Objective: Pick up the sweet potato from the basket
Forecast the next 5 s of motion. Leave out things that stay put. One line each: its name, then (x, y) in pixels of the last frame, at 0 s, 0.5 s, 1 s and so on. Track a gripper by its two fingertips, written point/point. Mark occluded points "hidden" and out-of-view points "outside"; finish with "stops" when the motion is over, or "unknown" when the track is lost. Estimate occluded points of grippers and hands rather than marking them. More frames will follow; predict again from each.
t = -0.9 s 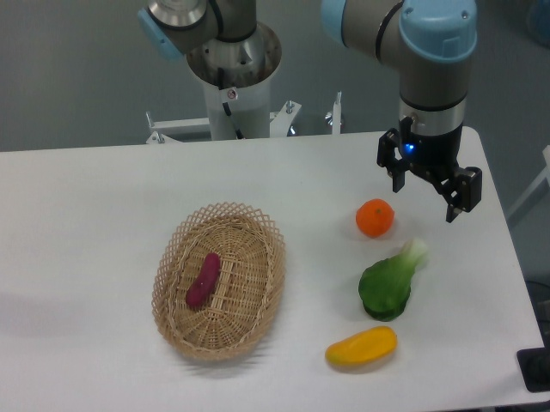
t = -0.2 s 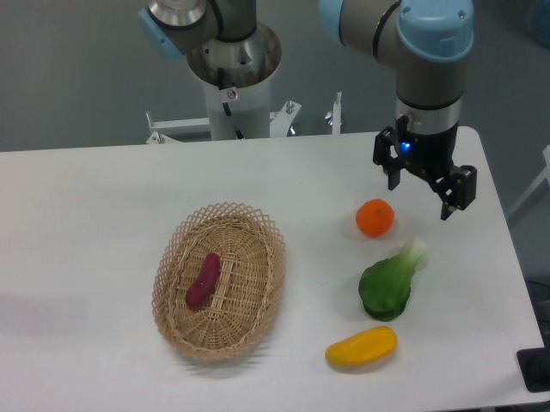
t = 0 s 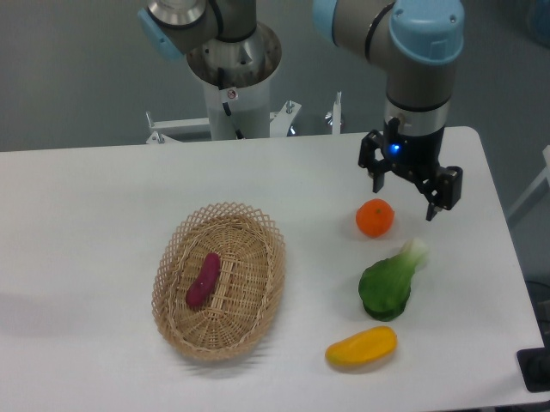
purple sweet potato: (203, 280) (203, 280) (203, 280) (203, 280) (203, 280) (203, 280) (203, 280) (202, 281) (202, 282) (212, 282) (262, 290)
gripper: (429, 218)/(381, 191) (394, 219)/(339, 202) (310, 239)/(262, 219) (240, 276)/(196, 256) (222, 282)/(181, 262) (222, 285)/(183, 266) (225, 287)/(186, 268) (220, 290)/(192, 277) (213, 289)/(199, 281) (212, 290)/(201, 283) (260, 300)/(246, 295)

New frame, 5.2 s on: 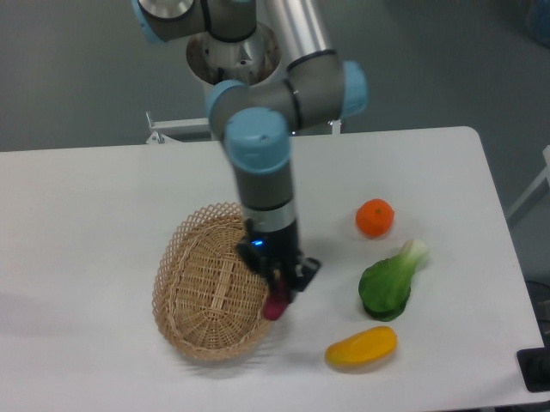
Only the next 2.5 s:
purple sweet potato: (278, 293) (376, 254) (411, 233) (412, 232) stops
gripper: (289, 301)/(275, 296) (389, 260)/(373, 254) (426, 240)/(409, 233) stops

